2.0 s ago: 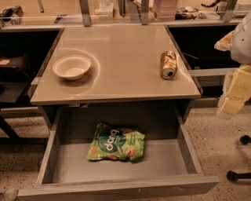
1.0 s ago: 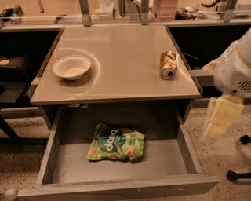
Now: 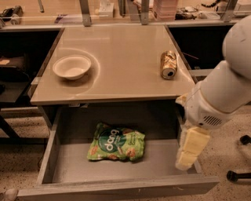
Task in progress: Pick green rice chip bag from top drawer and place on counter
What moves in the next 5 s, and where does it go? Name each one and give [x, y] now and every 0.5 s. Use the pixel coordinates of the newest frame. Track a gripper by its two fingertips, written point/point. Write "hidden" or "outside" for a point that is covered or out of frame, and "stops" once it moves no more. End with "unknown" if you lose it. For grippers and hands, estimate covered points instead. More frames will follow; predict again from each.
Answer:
robot gripper: [182, 168]/[176, 101] [169, 171]/[166, 108] [156, 175]/[155, 114] [143, 173]/[145, 117] [130, 162]/[139, 113] [126, 165]/[135, 117] [120, 170]/[131, 122] [119, 166]/[129, 122] [118, 164]/[127, 123] [118, 161]/[126, 127] [118, 156]/[124, 133]

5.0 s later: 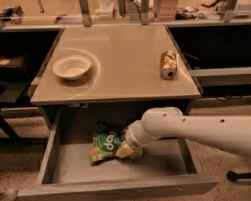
green rice chip bag: [116, 144] [115, 143] [118, 138] [124, 134] [130, 131] [132, 126] [131, 116] [124, 101] [121, 88] [124, 81] [127, 72]
robot gripper: [118, 156]/[124, 133] [118, 152]/[122, 139] [120, 145]/[124, 134] [126, 140]/[129, 129] [131, 138]/[135, 126] [134, 132]/[137, 120] [132, 123]/[136, 111] [125, 108]/[129, 96] [122, 95]/[126, 84] [124, 88]/[128, 77] [127, 78]/[131, 68]

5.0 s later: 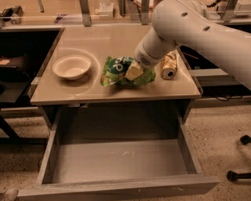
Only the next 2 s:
green rice chip bag: [127, 72] [127, 70] [127, 69] [128, 68] [129, 66]
robot gripper: [127, 78]/[131, 68] [127, 77]/[131, 67] [127, 75]/[131, 65] [125, 81]/[132, 59] [124, 86]/[134, 53]

